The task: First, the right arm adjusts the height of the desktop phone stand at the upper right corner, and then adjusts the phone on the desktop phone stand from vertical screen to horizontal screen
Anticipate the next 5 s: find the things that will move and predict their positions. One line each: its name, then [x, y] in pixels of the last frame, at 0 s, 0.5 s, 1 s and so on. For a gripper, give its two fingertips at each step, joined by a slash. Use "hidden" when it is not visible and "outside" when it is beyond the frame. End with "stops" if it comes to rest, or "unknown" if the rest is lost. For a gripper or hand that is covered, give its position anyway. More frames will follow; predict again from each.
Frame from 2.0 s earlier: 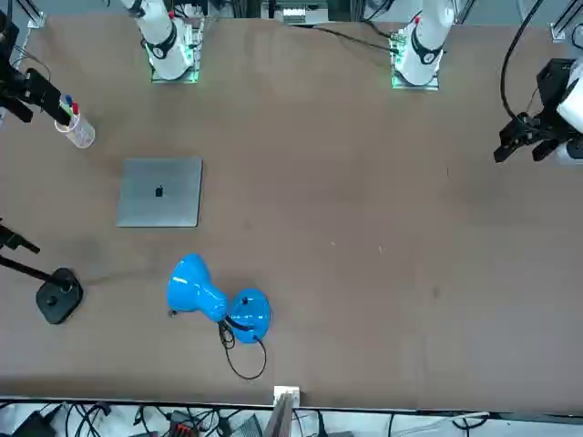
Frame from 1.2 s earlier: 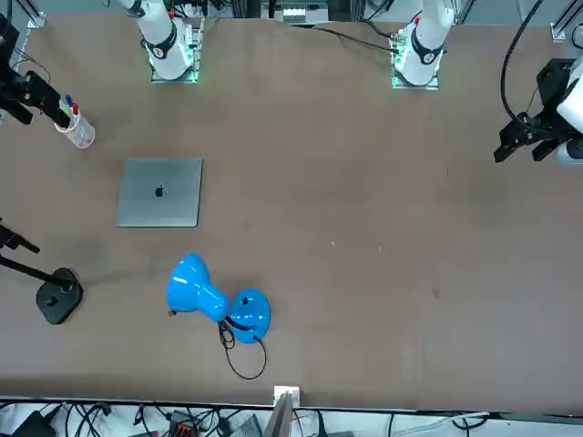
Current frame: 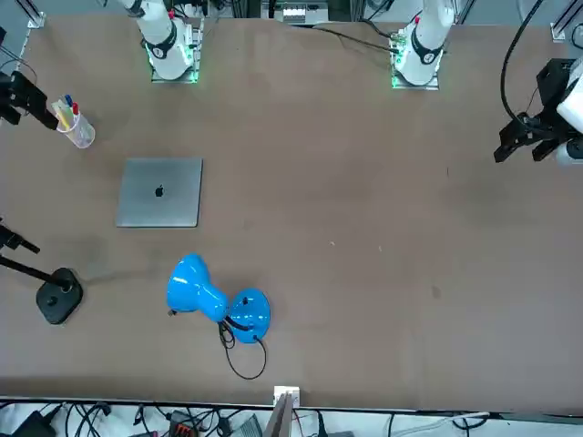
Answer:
left gripper: [55, 128]/[16, 124] [51, 127]/[11, 122] [48, 129]/[7, 124] [41, 137]/[1, 130] [18, 163]/[0, 155] outside outside outside outside outside outside

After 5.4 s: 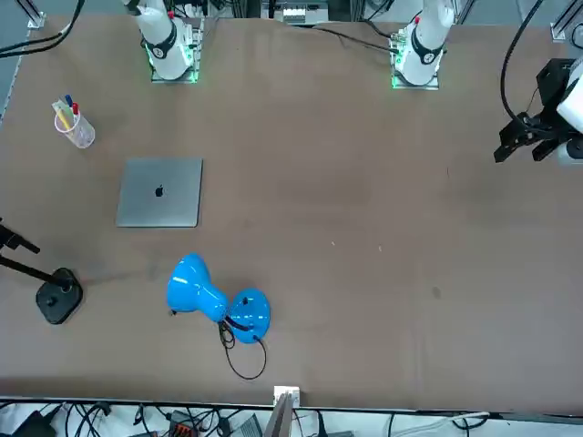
black phone: [16, 236] [16, 236] [16, 236] [16, 237] [20, 240] [26, 244] [32, 248] [37, 252] stops
left gripper: outside outside outside outside outside [14, 231]/[7, 271] [19, 235]/[13, 275] [25, 239]/[19, 279] [27, 241]/[21, 281] [28, 240]/[23, 282] [28, 238]/[26, 284]

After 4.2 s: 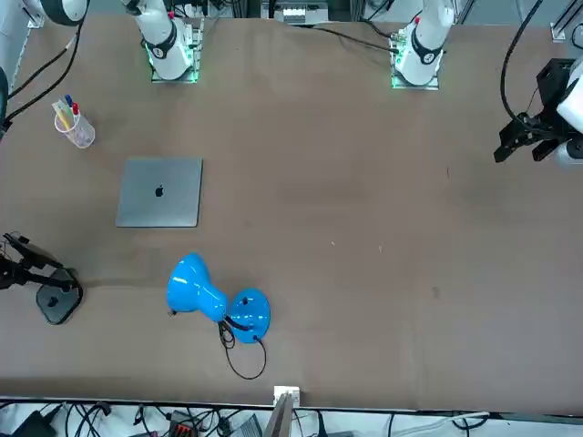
left gripper: [27, 241]/[22, 281] [28, 239]/[24, 283] [29, 237]/[27, 285] [21, 235]/[21, 284] [3, 229]/[6, 279] outside [42, 244]/[16, 265] [97, 262]/[66, 267] [78, 259]/[68, 274] [56, 254]/[61, 278] [51, 253]/[54, 277]

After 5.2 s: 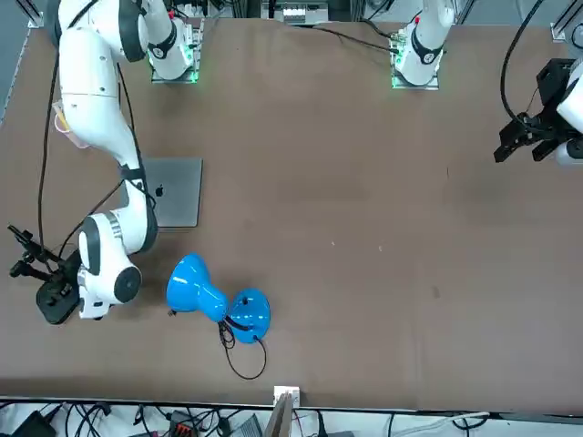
left gripper: [49, 251]/[51, 277] [45, 249]/[46, 275] [44, 248]/[45, 274] [42, 247]/[42, 271] [42, 246]/[41, 270] [41, 245]/[40, 270] [41, 245]/[40, 268] [40, 244]/[39, 264] [37, 242]/[40, 261] stops

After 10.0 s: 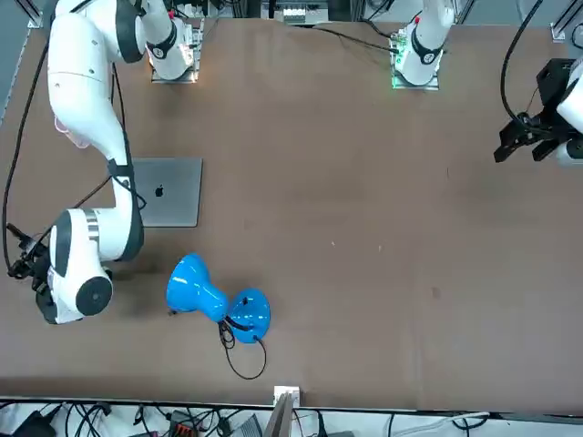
left gripper: [39, 243]/[36, 252] [40, 243]/[35, 253] [42, 241]/[34, 255] [44, 240]/[33, 257] [48, 240]/[33, 259] [53, 239]/[33, 258] [59, 226]/[33, 241] [67, 208]/[33, 219] [74, 192]/[37, 202] [85, 165]/[48, 176] [88, 148]/[50, 158]

